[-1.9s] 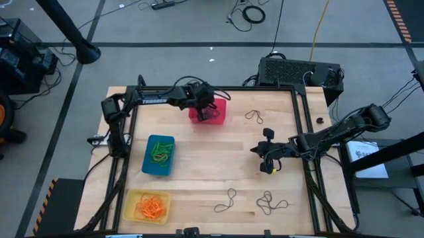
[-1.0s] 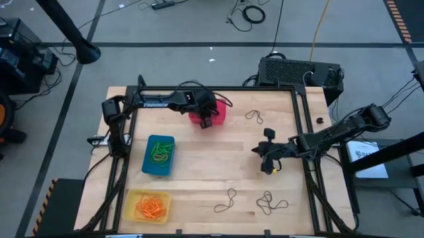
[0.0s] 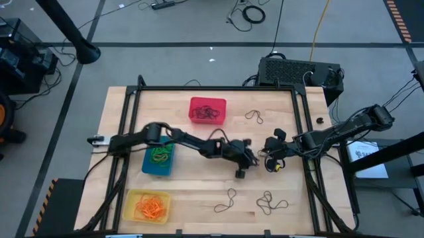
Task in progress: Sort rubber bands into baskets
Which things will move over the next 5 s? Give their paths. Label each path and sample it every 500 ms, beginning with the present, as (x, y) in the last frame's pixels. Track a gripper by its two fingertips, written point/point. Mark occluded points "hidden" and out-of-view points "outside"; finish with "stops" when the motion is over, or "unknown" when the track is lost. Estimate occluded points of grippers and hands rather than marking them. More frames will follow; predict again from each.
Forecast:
black rubber band: (264, 206) (264, 206) (264, 206) (262, 206) (251, 200) hidden hidden (207, 114) hidden hidden (206, 111)
robot's left gripper: (259, 160)/(258, 164) (261, 185)/(259, 189) (267, 197)/(265, 202) (261, 198)/(260, 202) (259, 197)/(259, 197) (234, 151)/(234, 151) (211, 106)/(211, 106) (204, 105)/(205, 105) (206, 104)/(208, 108) (231, 139)/(231, 144) (232, 199)/(229, 205)
robot's right gripper: (262, 151)/(262, 151) (262, 151)/(262, 151) (264, 165)/(264, 165) (268, 173)/(268, 173) (267, 171)/(267, 171) (258, 176)/(258, 176) (253, 175)/(253, 175) (253, 175)/(253, 175) (251, 171)/(251, 171) stops

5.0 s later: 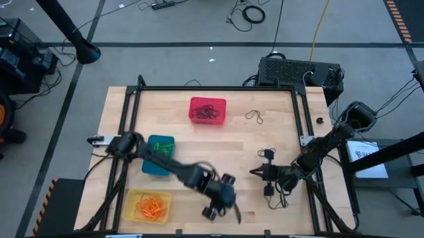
black rubber band: hidden hidden (226, 201) (228, 198) (230, 196) hidden (208, 112) (208, 112) (207, 112) hidden (207, 111)
robot's left gripper: (232, 199)/(229, 205) (233, 208)/(230, 213) (226, 202)/(225, 207) (226, 204)/(226, 204) (227, 167)/(227, 167) (217, 118)/(217, 118) (204, 100)/(204, 100) (207, 100)/(207, 100) (209, 94)/(210, 100) (243, 126)/(242, 132) (266, 150)/(265, 157)
robot's right gripper: (250, 171)/(250, 171) (248, 175)/(248, 175) (249, 177)/(249, 177) (249, 177)/(249, 177) (250, 176)/(250, 176) (251, 174)/(251, 174) (248, 157)/(248, 157) (253, 139)/(253, 139) (258, 134)/(258, 134) (262, 130)/(262, 130) (264, 131)/(264, 131)

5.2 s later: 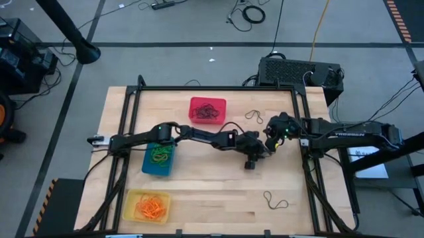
black rubber band: (266, 153) (265, 153) hidden hidden hidden hidden hidden hidden (205, 112) stops
black rubber band: (276, 201) (276, 201) (276, 201) (276, 201) (276, 201) (275, 202) (275, 202) (268, 195) (253, 176) (249, 170) (248, 166)
robot's left gripper: (265, 151)/(264, 157) (261, 154)/(261, 155) (243, 142)/(243, 142) (216, 112)/(216, 112) (206, 111)/(206, 112) (205, 107)/(205, 112) (210, 109)/(210, 114) (231, 141)/(229, 145) (246, 166)/(243, 171) (250, 161)/(249, 166) (250, 161)/(249, 164)
robot's right gripper: (263, 132)/(263, 132) (263, 134)/(263, 134) (262, 153)/(262, 153) (265, 179)/(265, 179) (268, 185)/(267, 184) (268, 194)/(265, 186) (270, 199)/(268, 196) (260, 191)/(260, 191) (254, 172)/(254, 172) (250, 164)/(250, 164) (249, 160)/(249, 160)

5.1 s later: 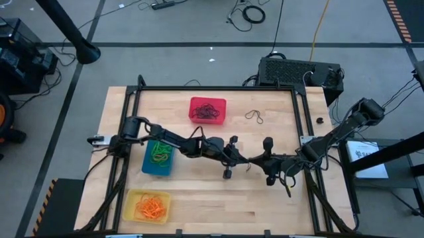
black rubber band: (248, 165) (247, 164) (246, 163) (245, 162) (240, 152) hidden (209, 112) (208, 112) hidden hidden hidden
robot's left gripper: (249, 162)/(249, 163) (244, 161)/(244, 162) (245, 158)/(244, 165) (249, 158)/(248, 165) (245, 155)/(245, 155) (226, 111)/(226, 111) (207, 98)/(208, 98) (210, 102)/(211, 105) (241, 107)/(243, 112) (253, 111)/(255, 116) (249, 114)/(251, 119)
robot's right gripper: (249, 160)/(249, 160) (249, 160)/(249, 160) (249, 160)/(249, 160) (249, 160)/(249, 160) (252, 155)/(252, 152) (256, 157)/(257, 147) (258, 143)/(261, 134) (258, 143)/(262, 134) (262, 147)/(266, 138) stops

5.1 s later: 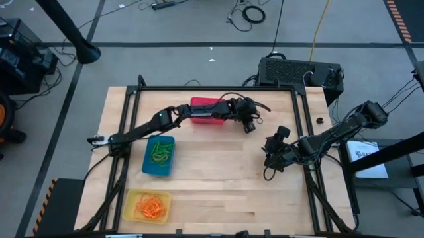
black rubber band: (254, 116) (250, 117) (222, 106) (211, 108) (212, 112) hidden (212, 110) stops
robot's left gripper: (249, 115)/(251, 119) (249, 122)/(249, 122) (227, 94)/(227, 94) (208, 98)/(208, 98) (202, 108)/(202, 109) (199, 108)/(200, 113) (191, 107)/(192, 112) (186, 117)/(187, 122) (182, 126)/(182, 131) (178, 130)/(178, 135) (171, 125)/(171, 130)
robot's right gripper: (262, 147)/(266, 138) (262, 147)/(266, 138) (262, 148)/(265, 139) (260, 149)/(264, 140) (260, 149)/(264, 140) (257, 150)/(259, 141) (242, 147)/(244, 137) (256, 131)/(256, 131) (266, 132)/(266, 132) (265, 136)/(265, 136) (267, 141)/(267, 141)

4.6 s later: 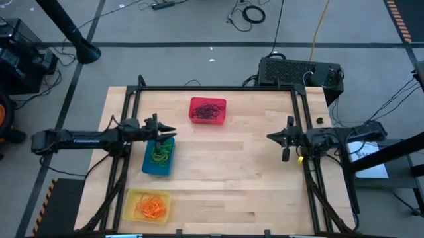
robot's left gripper: (177, 130)/(177, 135) (170, 126)/(171, 131) (170, 128)/(170, 133) (170, 124)/(170, 129) stops
robot's right gripper: (266, 136)/(266, 136) (267, 142)/(267, 142) (265, 157)/(265, 157) (261, 149)/(261, 149) stops

